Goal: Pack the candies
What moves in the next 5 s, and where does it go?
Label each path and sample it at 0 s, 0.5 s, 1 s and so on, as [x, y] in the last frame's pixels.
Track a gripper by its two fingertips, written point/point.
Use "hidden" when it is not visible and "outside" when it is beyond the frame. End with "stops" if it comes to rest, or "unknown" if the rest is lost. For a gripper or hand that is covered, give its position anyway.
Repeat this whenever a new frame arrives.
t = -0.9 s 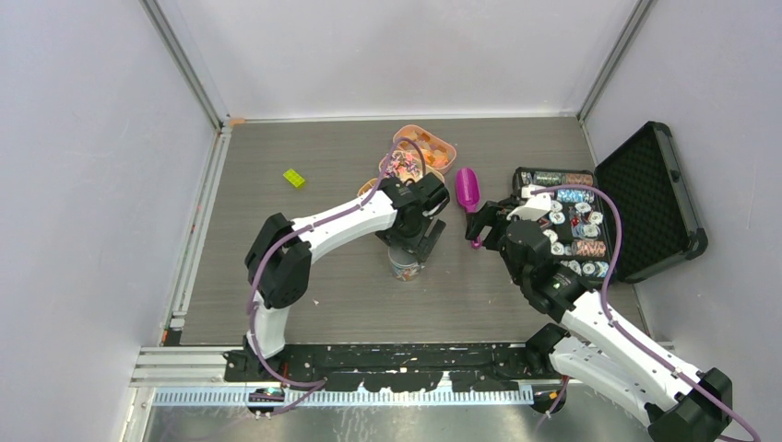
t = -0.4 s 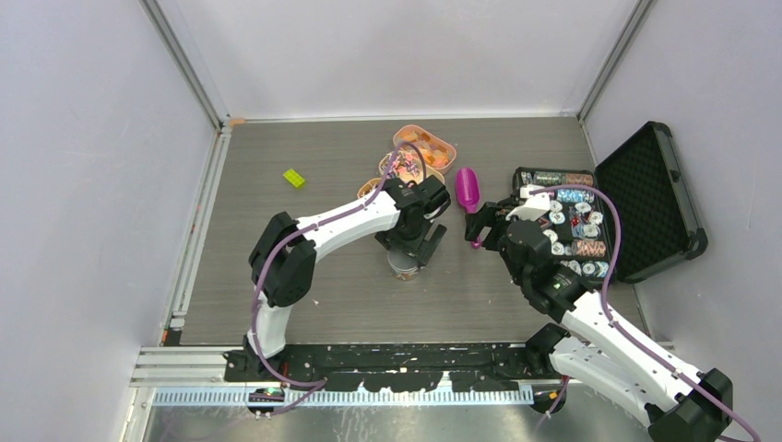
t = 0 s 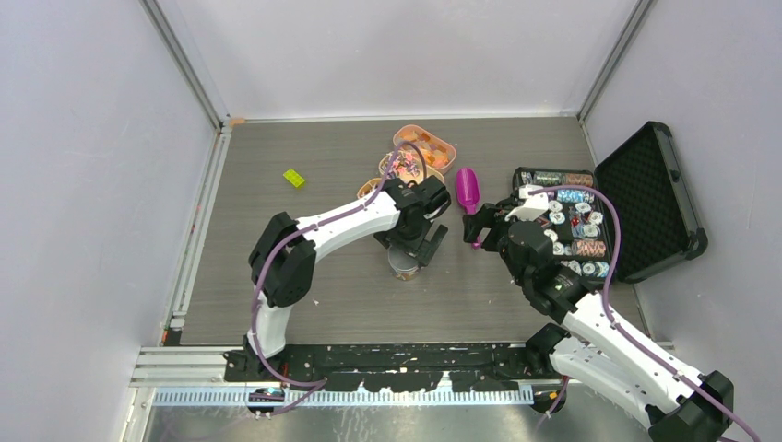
robot's left gripper: [390, 247]/[421, 264] [390, 224]/[424, 239] [365, 231]/[390, 232] [380, 248]/[398, 250] [379, 257]/[395, 258] [382, 258]/[398, 258] [388, 260]/[401, 259] [389, 263]/[401, 261] stops
robot's right gripper: [466, 216]/[496, 220] [456, 223]/[485, 225] [430, 237]/[446, 237] [419, 248]/[429, 248] [420, 247]/[426, 247] [419, 246]/[425, 246] [419, 252]/[430, 252] [419, 253]/[424, 253] [415, 247]/[421, 247] [418, 243]/[427, 244] [416, 258]/[418, 258]

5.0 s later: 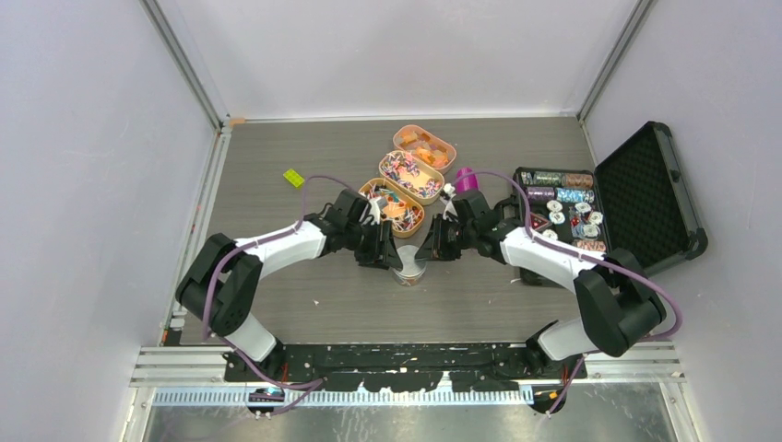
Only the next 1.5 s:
robot's left gripper: [388, 267]/[401, 266] [390, 273]/[398, 270] [374, 261]/[388, 258] [329, 206]/[363, 211]
robot's right gripper: [417, 257]/[419, 258] [410, 259]/[412, 260] [422, 248]/[435, 250] [468, 209]/[498, 211]

